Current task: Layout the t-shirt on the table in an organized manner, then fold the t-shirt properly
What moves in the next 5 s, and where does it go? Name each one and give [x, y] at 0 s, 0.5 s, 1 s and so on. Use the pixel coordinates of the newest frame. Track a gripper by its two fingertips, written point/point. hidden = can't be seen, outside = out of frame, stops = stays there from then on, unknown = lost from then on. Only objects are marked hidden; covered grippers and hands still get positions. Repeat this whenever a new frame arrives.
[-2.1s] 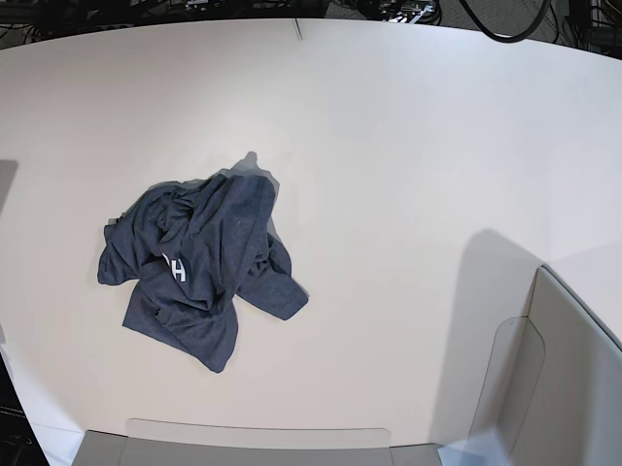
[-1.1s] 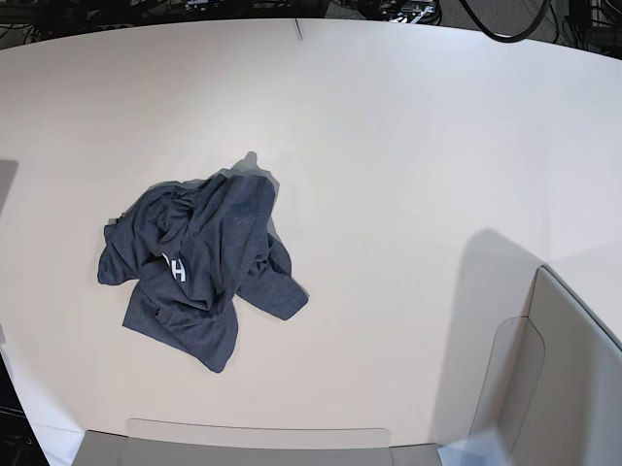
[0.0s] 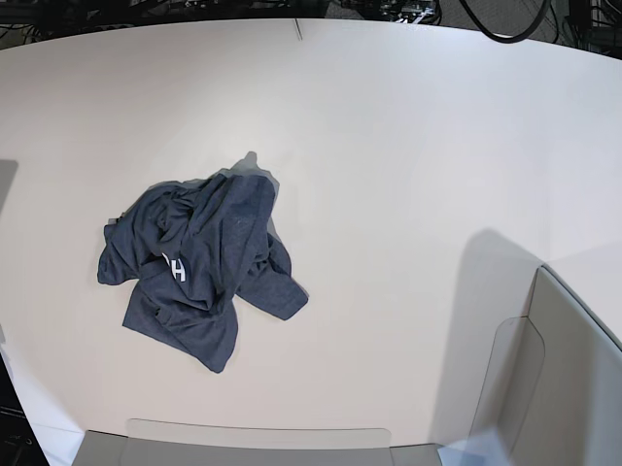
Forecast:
robot's left gripper: [379, 17]/[379, 17] outside outside outside [478, 64]/[478, 64] [484, 116]/[484, 116] [442, 176]/[438, 174] [414, 213]/[409, 210] [382, 220]/[376, 212] [357, 236]/[347, 223] [339, 241]/[330, 229]
robot's right gripper: [222, 10]/[221, 10] outside outside outside [96, 27]/[96, 27] [66, 107]/[66, 107] [62, 162]/[61, 161] [58, 189]/[57, 189] [99, 223]/[99, 222] [99, 248]/[98, 248] [124, 254]/[123, 254]

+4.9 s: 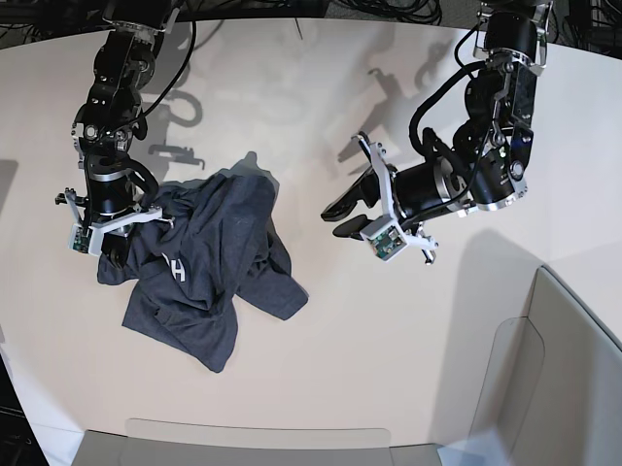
robot's left gripper: [335, 226]/[327, 213] [292, 301]/[284, 289] [232, 310]/[221, 296] [234, 335]/[220, 325] [233, 338]/[214, 325] [245, 327]/[224, 315] [216, 332]/[195, 326] [206, 323]/[185, 313] [228, 333]/[207, 324] [229, 316]/[208, 308] [156, 324]/[155, 323]
robot's right gripper: [123, 253]/[122, 253] [122, 225]/[121, 225] [95, 194]/[95, 194] [96, 188]/[96, 188] [99, 182]/[98, 182] [100, 183]/[99, 183] [100, 183]/[99, 183] [101, 183]/[100, 183] [101, 181]/[100, 181] [101, 181]/[100, 181] [104, 174]/[103, 173]

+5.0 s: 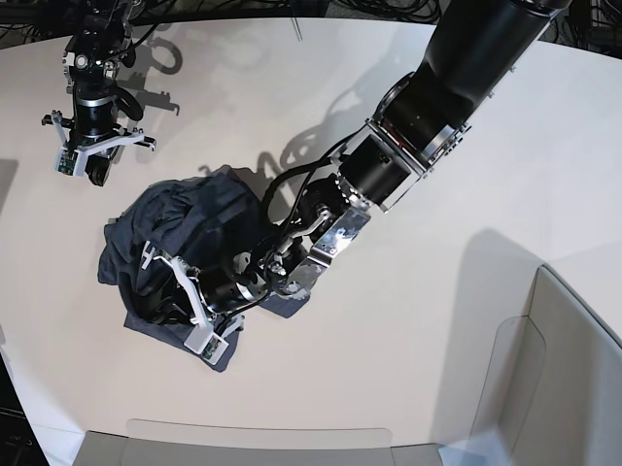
navy blue t-shirt: [196, 266] [197, 266] [202, 263] [204, 261] [205, 260] [206, 260] [206, 259] [207, 259] [210, 258] [218, 255] [219, 255]
robot's left gripper: [156, 324]/[155, 323] [200, 322]/[199, 322] [248, 276]/[248, 275] [248, 267]/[247, 266] [248, 261]/[247, 260] [249, 253]/[248, 253] stops
robot's right gripper: [104, 174]/[103, 173] [102, 186]/[101, 186] [104, 252]/[91, 245] [142, 303]/[136, 292] [160, 324]/[152, 313] [178, 319]/[171, 308] [177, 327]/[169, 317] [175, 319]/[168, 308] [188, 312]/[181, 301] [199, 325]/[192, 313] [206, 326]/[199, 315]

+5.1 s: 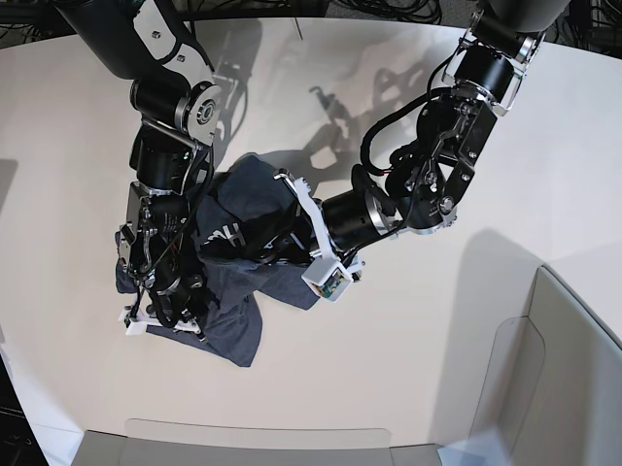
navy blue t-shirt: [219, 255] [279, 283] [339, 310] [398, 338] [451, 374] [454, 365] [355, 278] [263, 232] [224, 212] [218, 206] [216, 206]
robot's left gripper: [249, 254]/[248, 254] [268, 277]/[267, 276] [425, 357]/[424, 356] [589, 379]/[588, 379] outside [603, 405]/[603, 405] [346, 206]/[346, 206] [229, 74]/[228, 73] [200, 66]/[197, 52] [272, 149]/[264, 130] [406, 239]/[406, 239]
robot's right gripper: [205, 325]/[200, 316] [205, 322]/[204, 320] [248, 409]/[246, 408] outside outside outside [170, 296]/[168, 296] [72, 256]/[70, 255] [50, 227]/[47, 224] [16, 259]/outside [177, 182]/[170, 172]

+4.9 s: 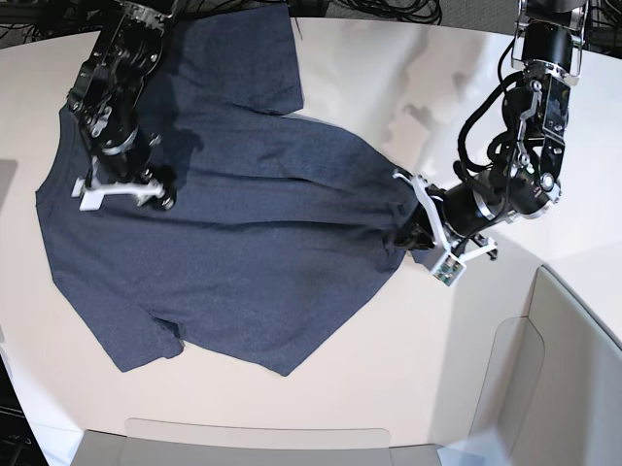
navy blue t-shirt: [216, 206] [216, 206] [191, 215] [191, 215] [191, 215] [191, 215] [191, 216] [191, 216] [191, 216] [195, 213] [201, 207]
robot's left gripper: [389, 239]/[389, 239] [396, 242]/[395, 242] [426, 233]/[413, 225] [451, 220]/[436, 217] [427, 226]/[412, 221] [418, 227]/[413, 226] [428, 217]/[428, 217] [436, 225]/[419, 220] [421, 226]/[421, 225] [440, 196]/[439, 196] [462, 141]/[461, 141]
robot's right gripper: [172, 205]/[160, 187] [139, 149]/[139, 149] [93, 184]/[93, 184] stops

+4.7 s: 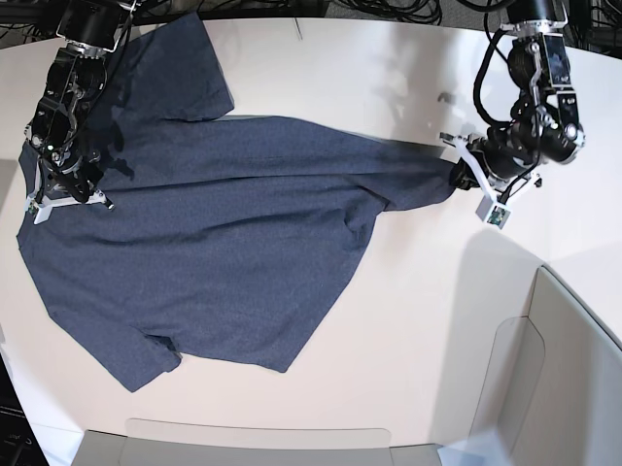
navy blue t-shirt: [196, 213] [203, 204] [208, 199] [208, 199] [207, 196] [205, 190] [204, 185] stops
robot's left gripper: [450, 185]/[449, 184] [458, 113]/[457, 112] [466, 111]/[450, 103] [485, 182]/[468, 175] [463, 195]/[459, 193] [454, 193]/[450, 191] [465, 226]/[446, 217] [429, 278]/[413, 277] [364, 318]/[347, 320] [323, 307]/[305, 302] [320, 301]/[302, 298]
robot's right gripper: [98, 182]/[98, 181] [97, 181]/[97, 181] [99, 183]/[98, 182] [122, 205]/[115, 197] [90, 117]/[90, 117] [63, 94]/[63, 94] [54, 161]/[53, 161] [186, 226]/[186, 226] [202, 191]/[202, 191] stops

